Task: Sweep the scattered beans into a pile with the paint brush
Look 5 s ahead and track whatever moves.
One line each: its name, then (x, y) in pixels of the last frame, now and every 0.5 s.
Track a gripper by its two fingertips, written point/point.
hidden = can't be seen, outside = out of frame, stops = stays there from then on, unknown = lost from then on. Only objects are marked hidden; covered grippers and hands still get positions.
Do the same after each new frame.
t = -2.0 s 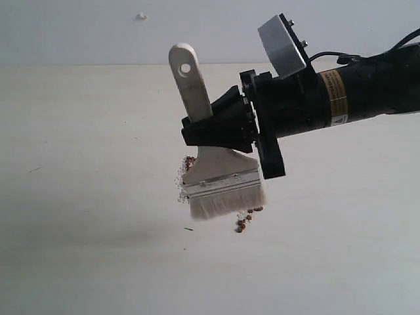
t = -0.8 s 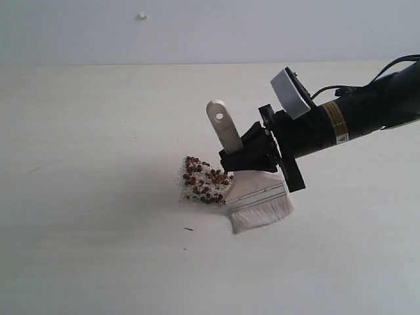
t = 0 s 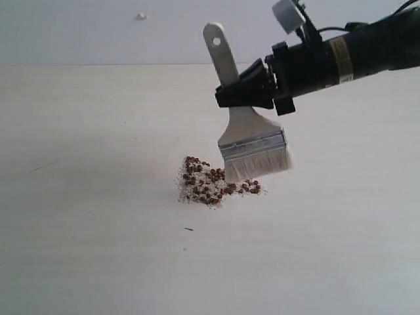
wooden paint brush: (245, 118) (322, 107) (288, 139) (243, 150) (215, 141) (211, 132) (212, 123) (208, 122) (200, 112) (175, 55) (84, 95)
brown beans and white grains: (214, 182) (214, 182) (214, 182) (208, 182) (203, 182) stops
robot's right gripper: (216, 103)/(217, 100) (307, 46)/(316, 43) (292, 113)/(301, 110) (245, 123)/(252, 120) (216, 119)/(223, 117) (207, 83)/(215, 80) (218, 102)/(225, 99) (188, 101)/(195, 98) (181, 99)/(187, 95) outside (5, 84)/(10, 72)

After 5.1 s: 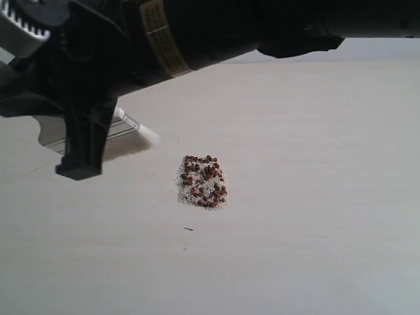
wooden paint brush: (62, 108) (156, 110) (170, 114) (176, 139) (177, 133) (180, 100) (213, 67) (264, 62) (282, 104) (279, 127) (308, 107)
robot's right gripper: outside (131, 115)/(129, 106) (152, 116)/(151, 108) (158, 144)/(156, 137) (159, 138)/(156, 131) (154, 106)/(152, 98) (165, 55)/(168, 50) (239, 4)/(246, 3) (278, 81)/(285, 82) (259, 100)/(266, 101) (320, 81)/(327, 81)

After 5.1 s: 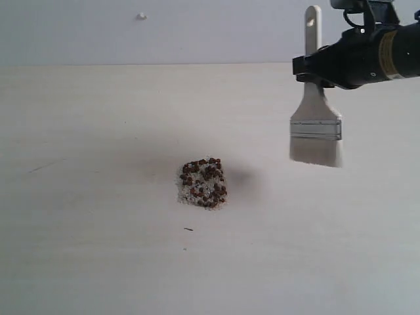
wooden paint brush: (315, 102) (278, 130) (283, 180) (291, 204) (276, 203) (276, 209) stops
robot's right gripper: (299, 76)/(306, 76) (260, 97)/(263, 100) (258, 141)/(261, 144) (267, 168)/(271, 171) (256, 170)/(260, 174) (258, 172)/(269, 179) (284, 127)/(297, 132) (380, 79)/(380, 79) outside outside outside

